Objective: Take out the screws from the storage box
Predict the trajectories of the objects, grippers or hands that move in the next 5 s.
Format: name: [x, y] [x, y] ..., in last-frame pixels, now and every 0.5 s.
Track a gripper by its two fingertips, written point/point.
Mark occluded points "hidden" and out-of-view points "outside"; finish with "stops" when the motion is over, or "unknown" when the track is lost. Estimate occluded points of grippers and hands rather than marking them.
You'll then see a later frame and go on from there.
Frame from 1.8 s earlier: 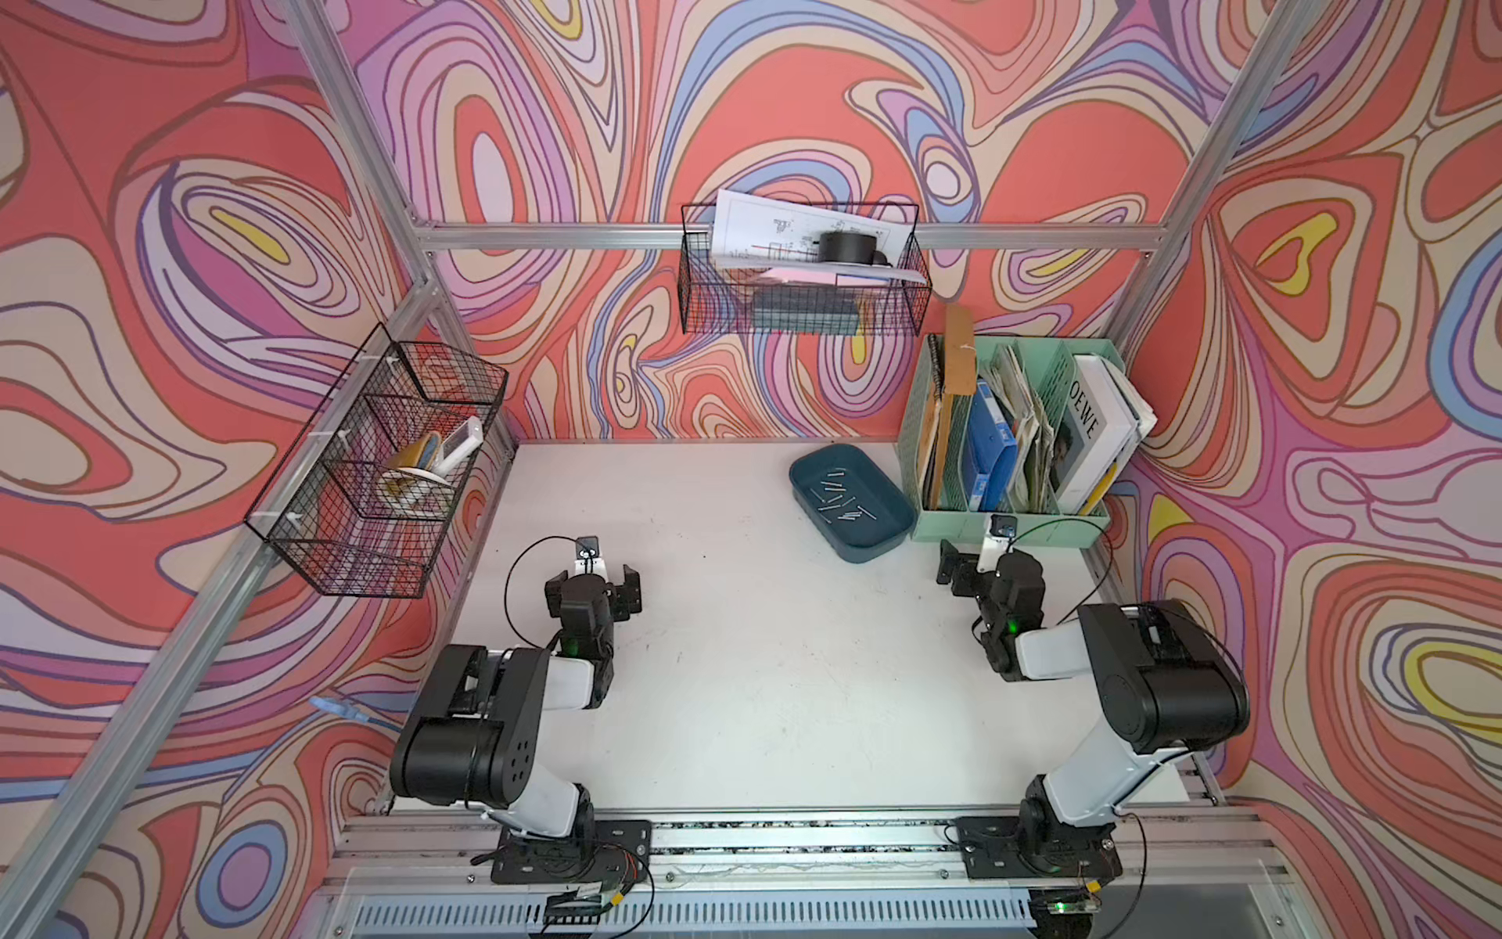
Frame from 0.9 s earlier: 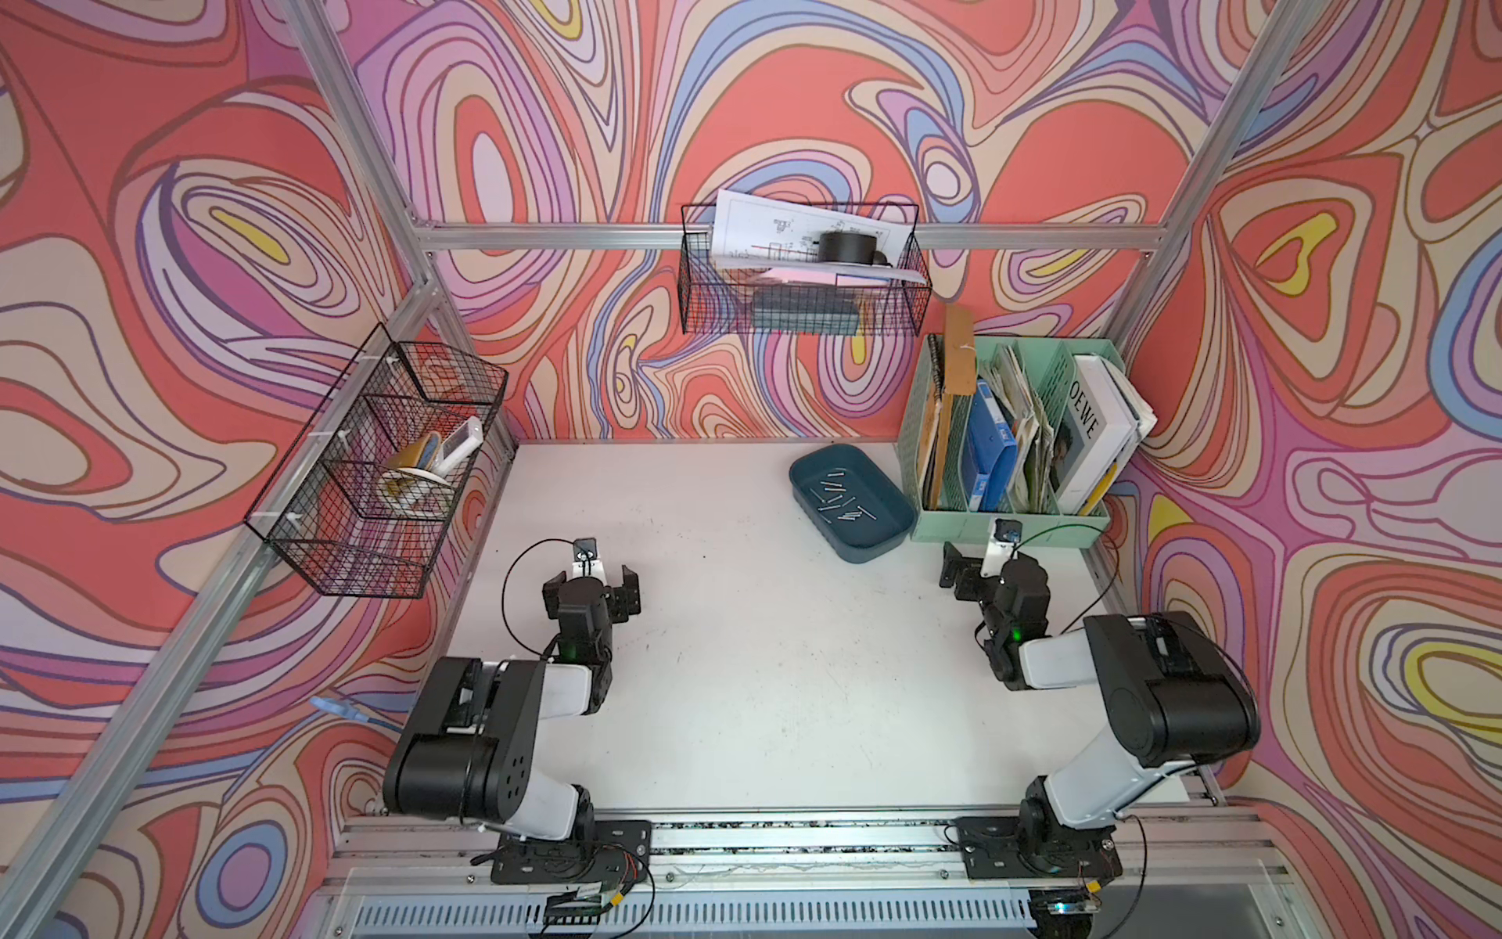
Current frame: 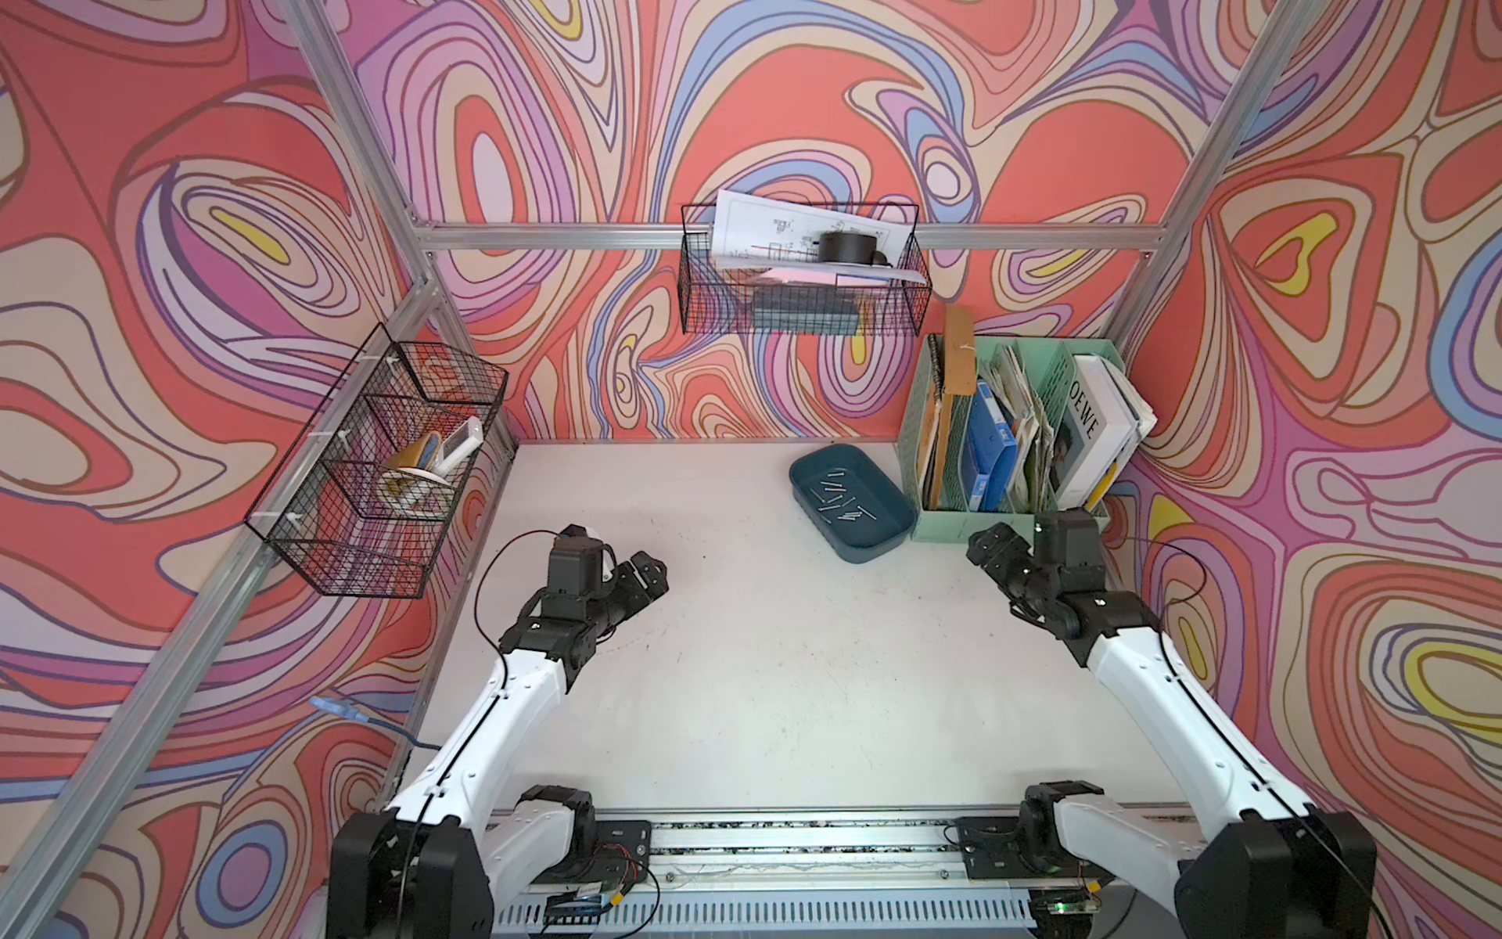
dark teal storage box: [850, 502] [850, 502] [850, 502] [850, 502] [836, 510] [805, 541] [768, 598] [761, 610] stops
small silver screw: [840, 500] [840, 500] [840, 500] [840, 500] [825, 508] [793, 541] [756, 600] [749, 613] stops
small silver screw: [831, 488] [831, 488] [831, 488] [831, 488] [815, 495] [782, 527] [738, 592] [730, 607] [727, 614] stops
small silver screw: [854, 505] [854, 505] [854, 505] [854, 505] [842, 509] [820, 539] [782, 591] [774, 603] [770, 609] [767, 613] hidden
small silver screw: [833, 498] [833, 498] [833, 498] [833, 498] [818, 504] [786, 536] [745, 601] [738, 617] [736, 624] stops
robot's left gripper: [625, 596]/[664, 568] [643, 610]/[681, 582] [638, 613]/[677, 585] [637, 620]/[676, 591] [636, 625]/[676, 595] [635, 622]/[675, 592] [635, 625]/[675, 595] [634, 627]/[675, 598] stops
robot's right gripper: [973, 539]/[1009, 577] [873, 523]/[904, 550] [872, 529]/[896, 551] [877, 538]/[891, 550] [878, 545]/[885, 551] [866, 573]/[871, 576] [840, 620]/[846, 622] [828, 634]/[835, 634] [804, 603]/[844, 594] [763, 600]/[777, 586] [759, 613]/[768, 601]

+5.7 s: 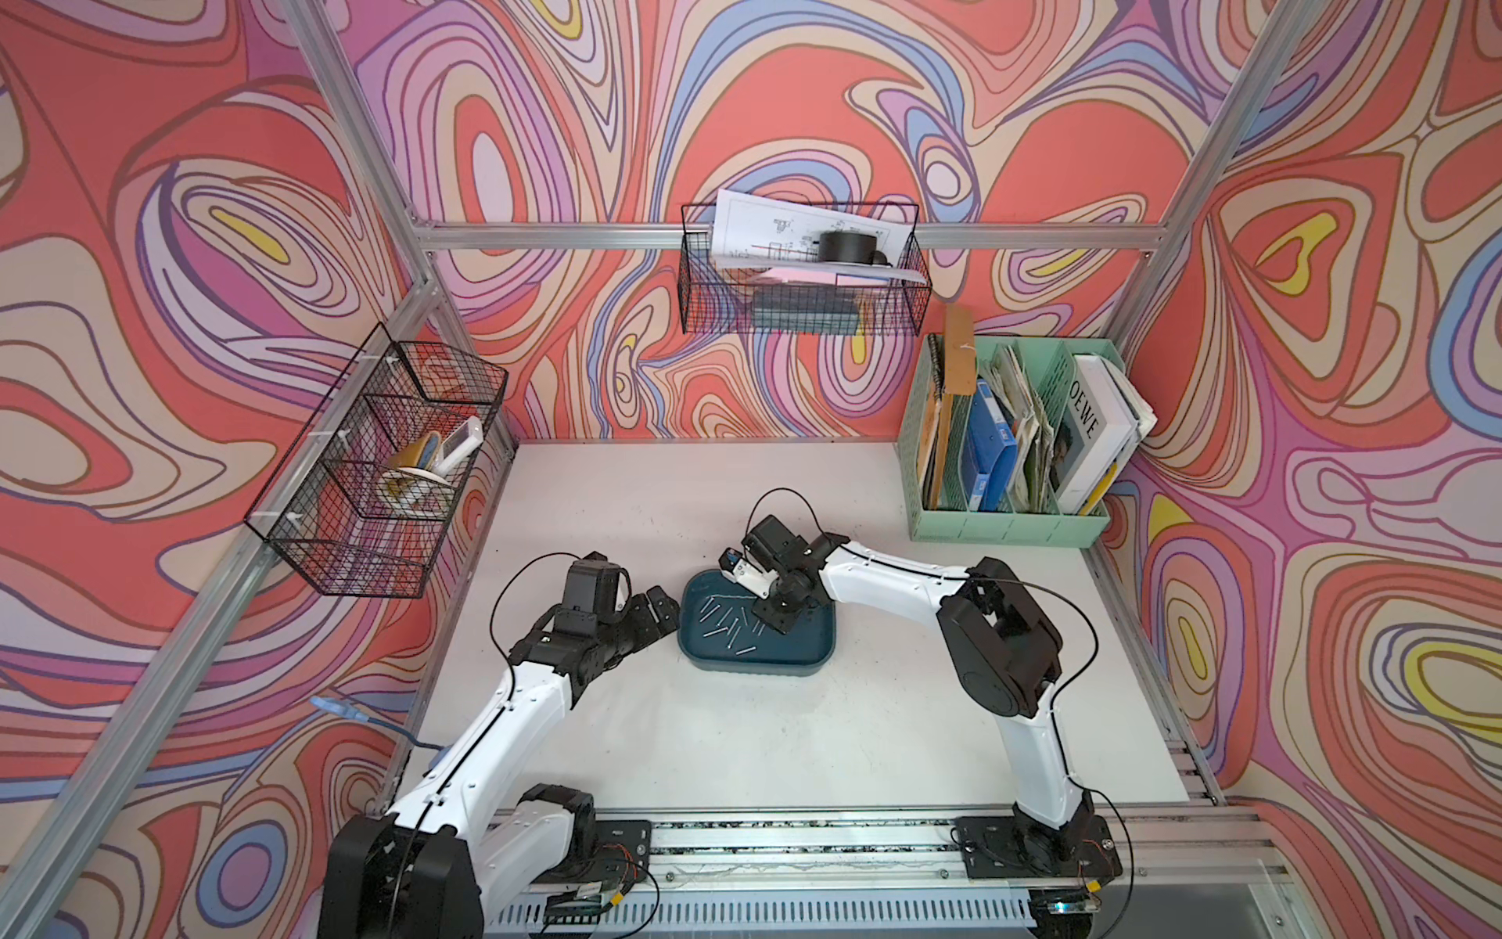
robot's right gripper: [766, 617]/[774, 606] [766, 617]/[774, 605] [766, 618]/[770, 612] [764, 629]/[767, 624] [763, 634]/[763, 634] [758, 625]/[759, 625] [750, 608]/[755, 604] [737, 612]/[744, 608] stops

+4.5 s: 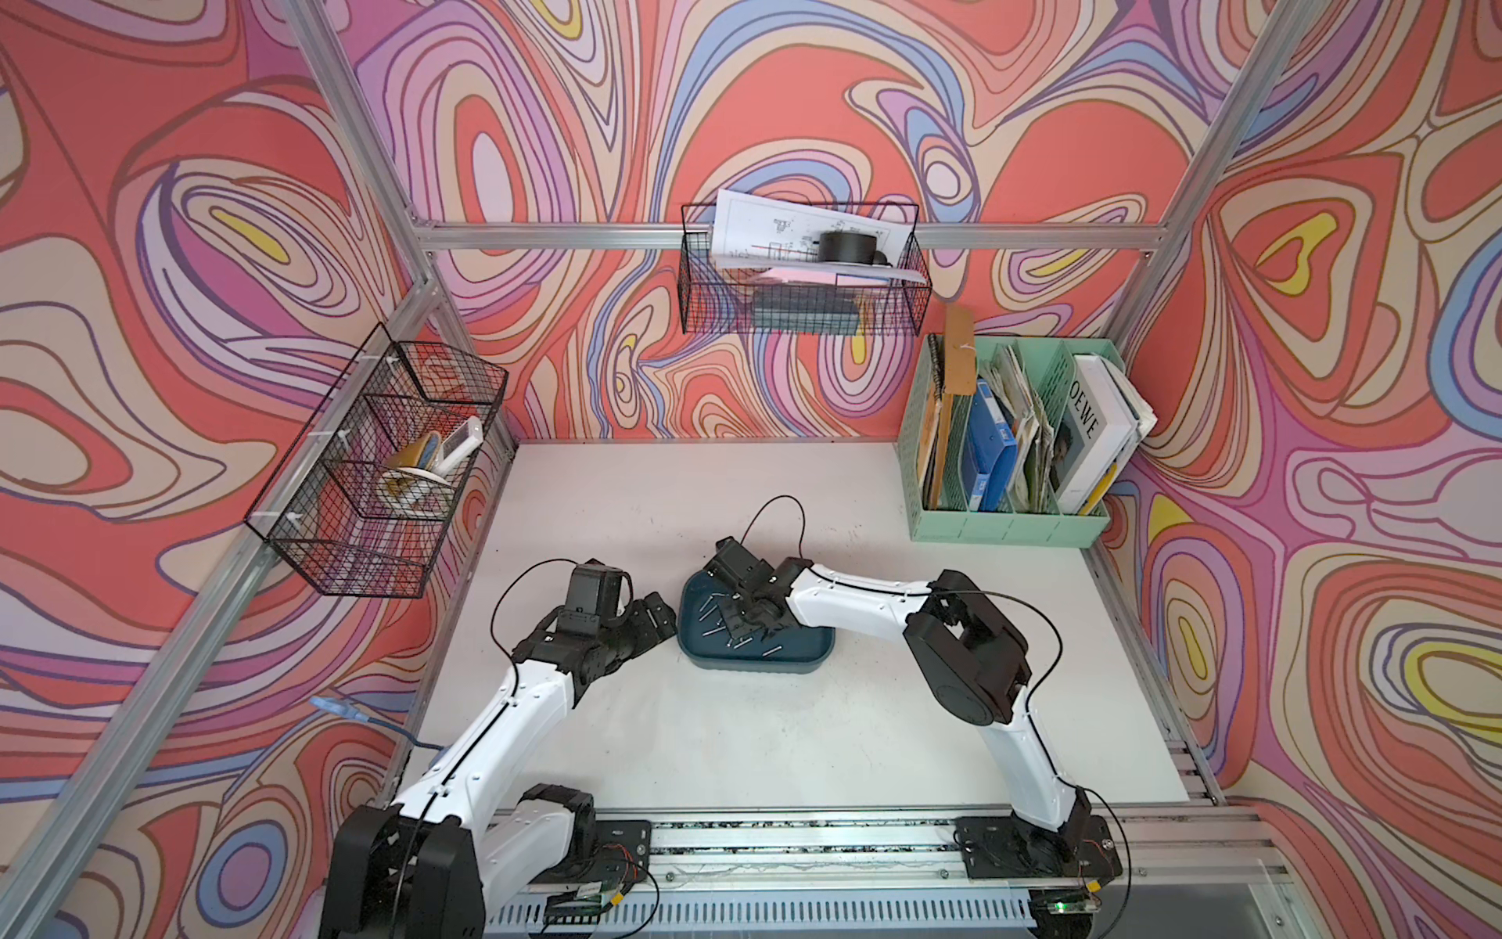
small silver screw: [746, 624] hidden hidden hidden hidden hidden hidden [859, 643] stops
robot's right gripper: [741, 613]/[744, 612] [746, 613]/[746, 613] [766, 608]/[767, 608] [867, 595]/[868, 595] [857, 634]/[858, 634] [858, 644]/[863, 644] [851, 613]/[863, 613] [743, 599]/[758, 596] [730, 622]/[744, 618] stops

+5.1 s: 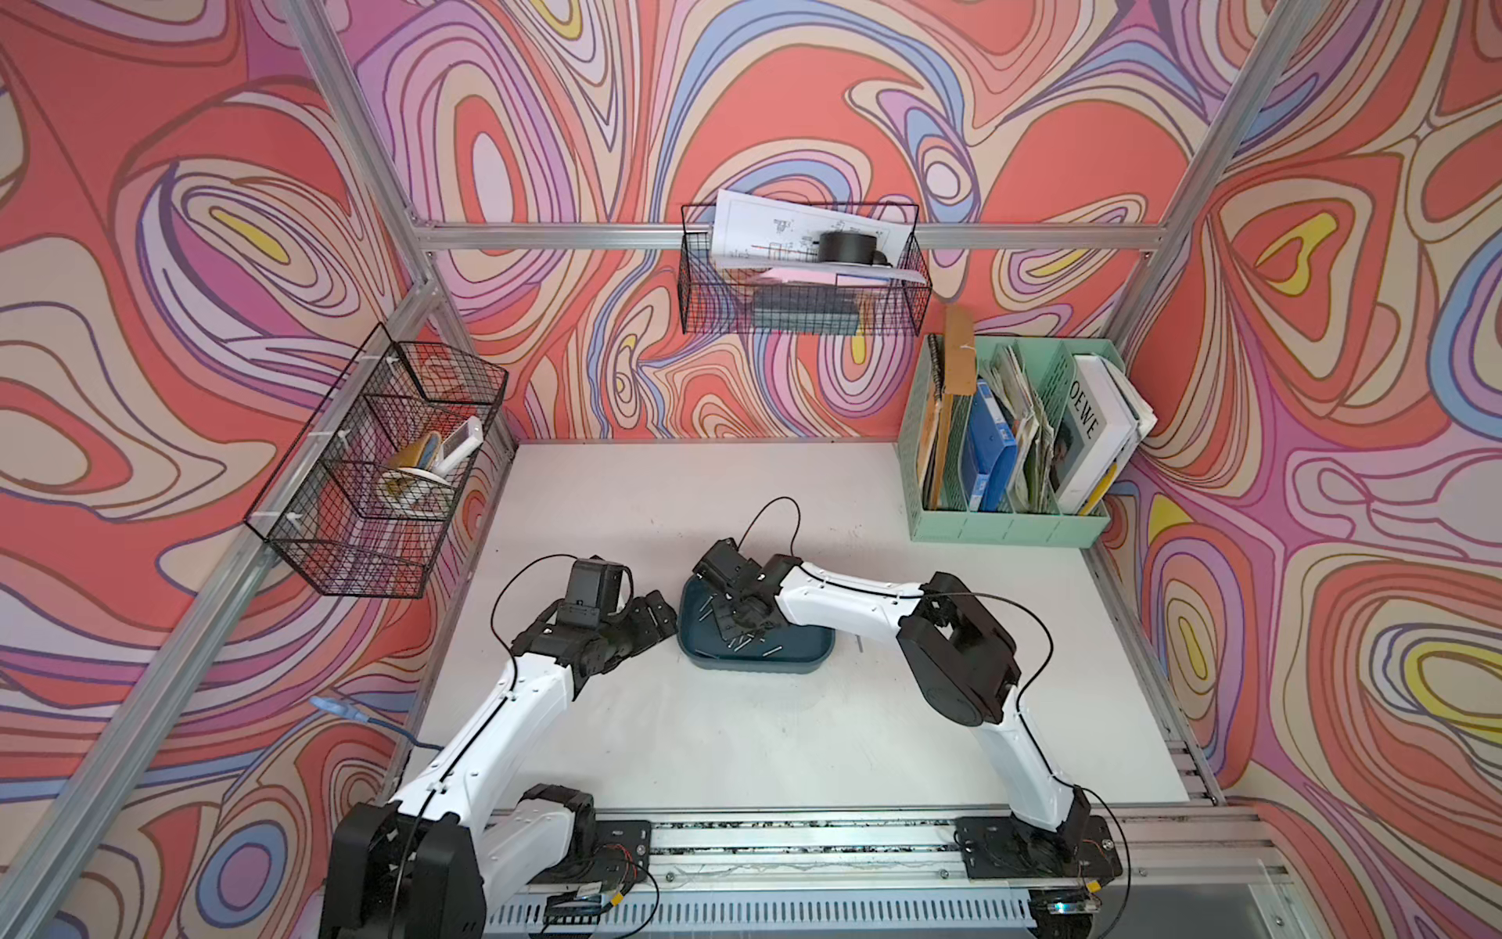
robot's right gripper: [739, 616]/[740, 616] [745, 598]/[746, 598] [768, 605]/[769, 605] [849, 600]/[850, 600] [845, 645]/[846, 645] [845, 649]/[846, 649] [841, 644]/[855, 643] [809, 575]/[826, 570] [767, 619]/[779, 608] [761, 618]/[772, 604] [759, 618]/[767, 609]

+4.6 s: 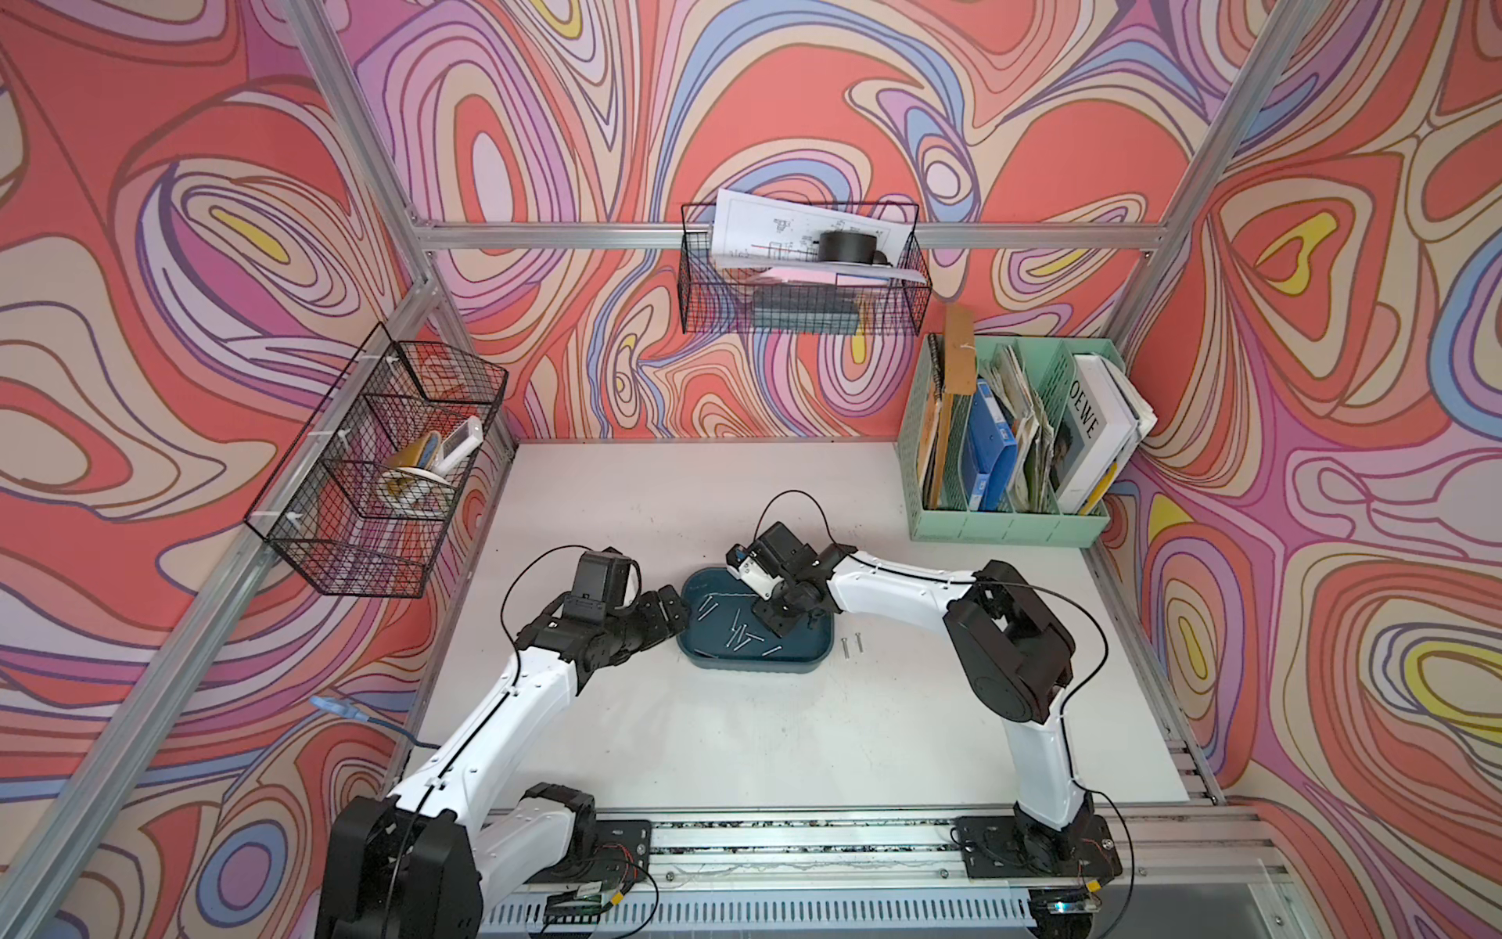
robot's left gripper: [646, 634]/[689, 611] [646, 634]/[689, 611] [646, 634]/[689, 610] [648, 630]/[691, 607] [674, 604]/[719, 588] [698, 604]/[745, 593] [703, 611]/[747, 603] [703, 613]/[746, 606] [696, 603]/[740, 596] [629, 622]/[670, 603] [617, 624]/[659, 602]
robot's right gripper: [761, 619]/[773, 606] [760, 617]/[764, 613] [761, 616]/[761, 616] [770, 594]/[771, 593] [818, 579]/[818, 579] [877, 613]/[878, 613] [871, 638]/[872, 638] [869, 639]/[874, 639] [855, 588]/[871, 588] [733, 585]/[749, 584] [729, 603]/[744, 603]

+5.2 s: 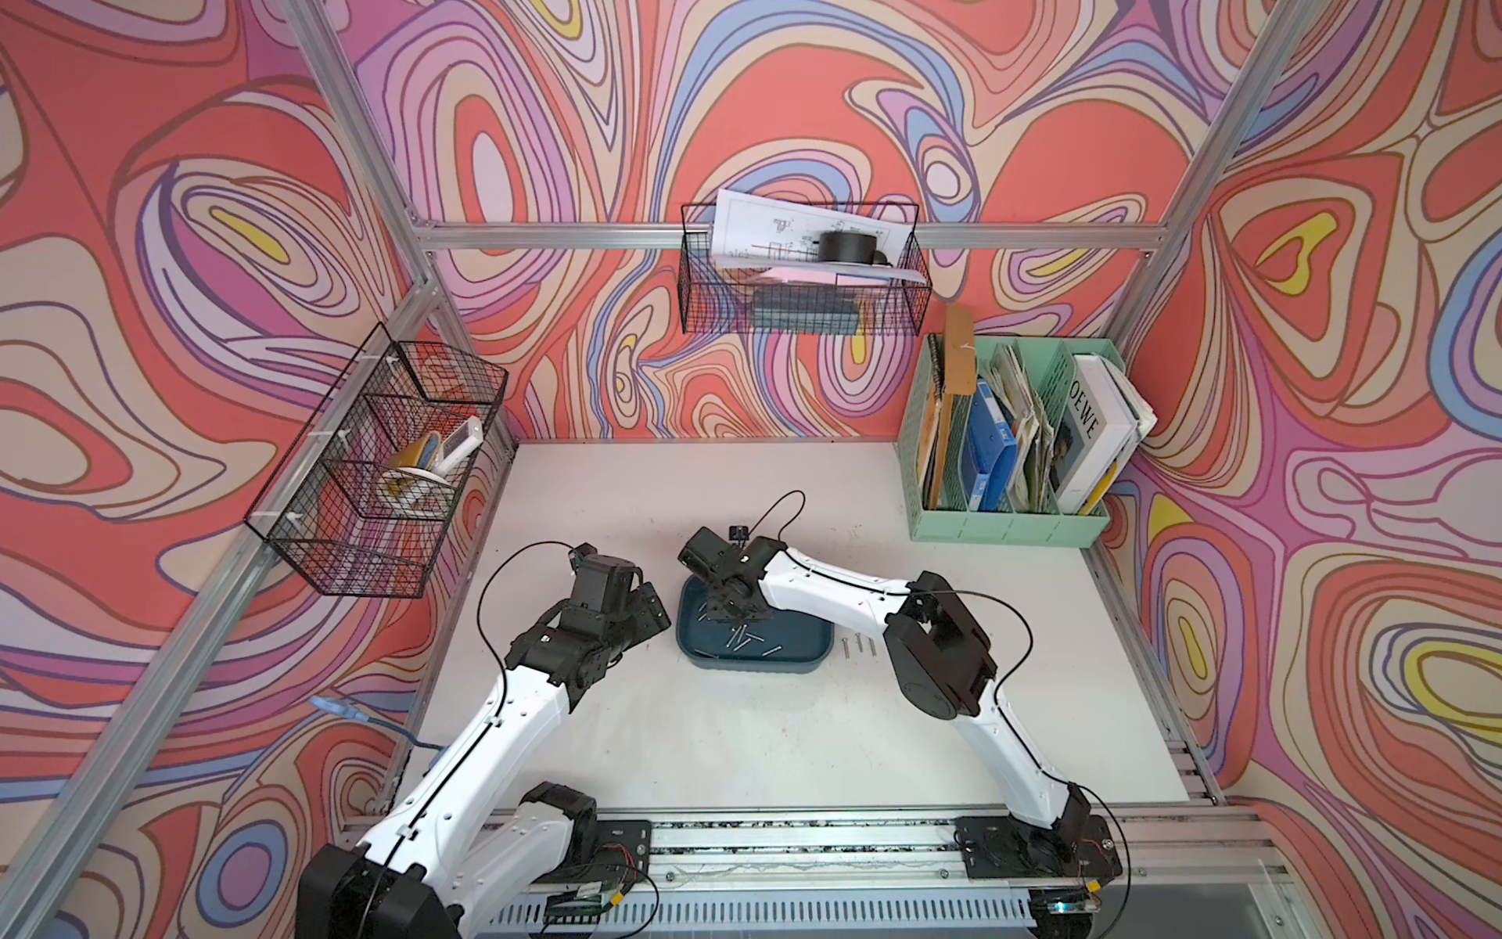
small silver screw: [735, 629] [735, 629] [735, 629] [762, 619] [770, 615] [774, 613] hidden hidden hidden hidden hidden
robot's left gripper: [616, 624]/[657, 602] [612, 623]/[654, 601] [613, 624]/[655, 602] [654, 624]/[693, 606] [672, 616]/[709, 599] [696, 616]/[734, 603] stops
robot's right gripper: [729, 607]/[743, 607] [734, 611]/[743, 612] [737, 610]/[738, 610] [773, 601]/[774, 601] [769, 589]/[770, 589] [784, 593]/[784, 593] [818, 584]/[819, 584] [889, 600]/[889, 600] [892, 626]/[893, 626] [886, 632]/[887, 632] [876, 630]/[890, 632]

